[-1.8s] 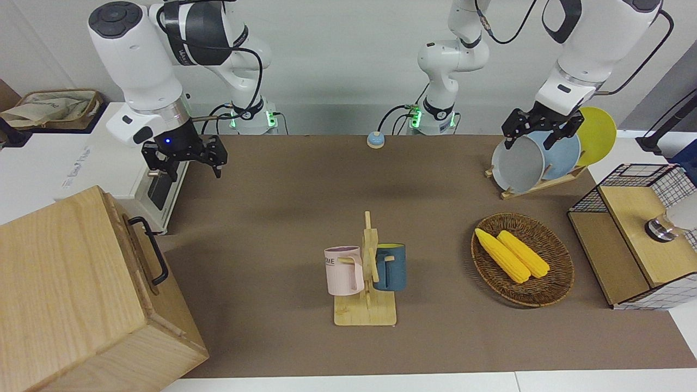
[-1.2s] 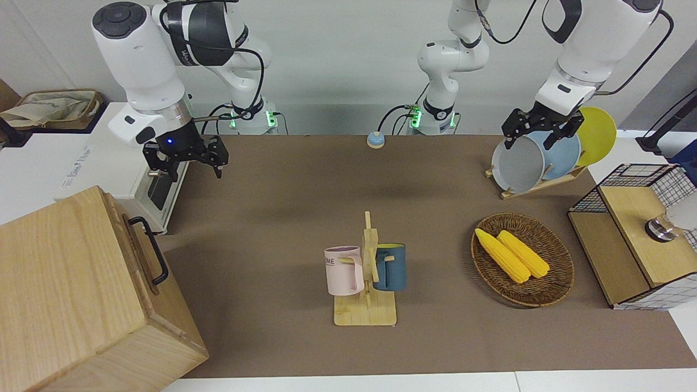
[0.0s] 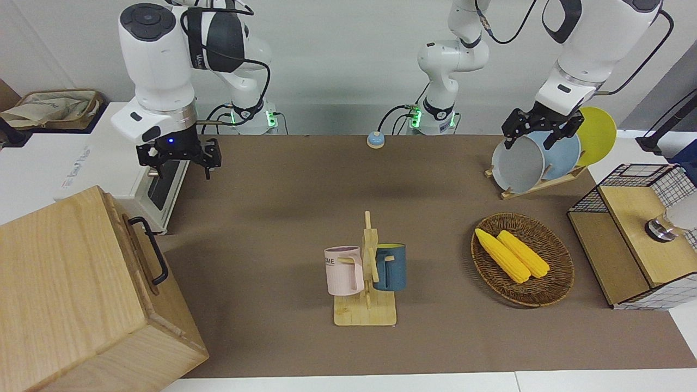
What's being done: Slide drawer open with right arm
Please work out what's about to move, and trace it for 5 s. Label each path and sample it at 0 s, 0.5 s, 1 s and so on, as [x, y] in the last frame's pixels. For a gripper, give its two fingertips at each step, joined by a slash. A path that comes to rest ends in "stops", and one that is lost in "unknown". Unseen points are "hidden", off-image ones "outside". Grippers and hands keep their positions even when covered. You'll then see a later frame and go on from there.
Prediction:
wooden drawer with black handle: [87, 289] [87, 289] [87, 289] [87, 289] [87, 289] [87, 289] [87, 289] [87, 289] [87, 289] [91, 287] [112, 277]
robot's right gripper: [165, 176]/[207, 177] [173, 171]/[216, 178] [176, 180]/[216, 190] [185, 191]/[216, 204] [180, 217]/[205, 229] [166, 238]/[188, 250] [154, 250]/[173, 263] [143, 256]/[162, 267] [146, 265]/[150, 268] [147, 265]/[151, 268] [166, 254]/[169, 257]

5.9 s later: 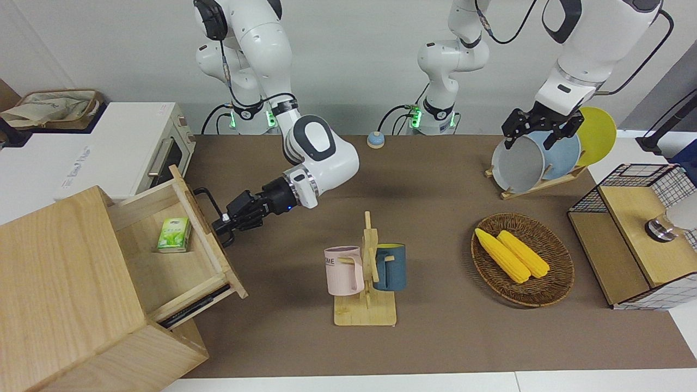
wooden drawer with black handle: [147, 260] [172, 247] [187, 240] [195, 236] stops
small green packet: [174, 234] [200, 222] [215, 214] [223, 210] stops
robot's right gripper: [215, 228]/[217, 231] [241, 214]/[243, 218] [257, 206]/[258, 210] [266, 199]/[267, 203] [266, 199]/[268, 204] [271, 187]/[276, 206] [273, 186]/[280, 205] [290, 176]/[301, 196] [303, 164]/[319, 181] [281, 152]/[309, 167] [249, 146]/[286, 156]

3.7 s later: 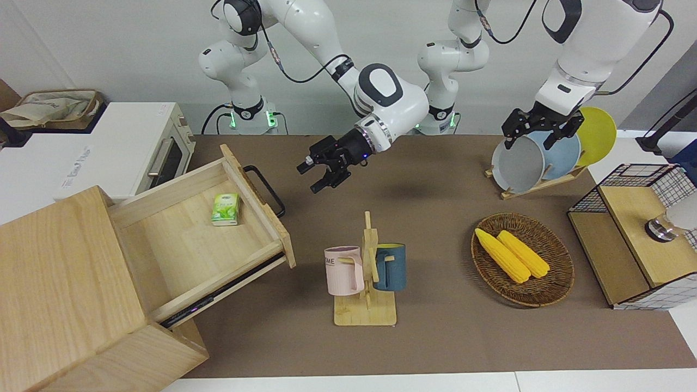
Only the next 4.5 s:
robot's right gripper: [300, 171]/[312, 190] [296, 157]/[318, 173] [266, 150]/[299, 162] [236, 142]/[276, 149] [210, 146]/[250, 147] [192, 152]/[231, 152] [172, 160]/[212, 160] [176, 164]/[215, 163] [177, 163]/[216, 162] [166, 146]/[206, 145]

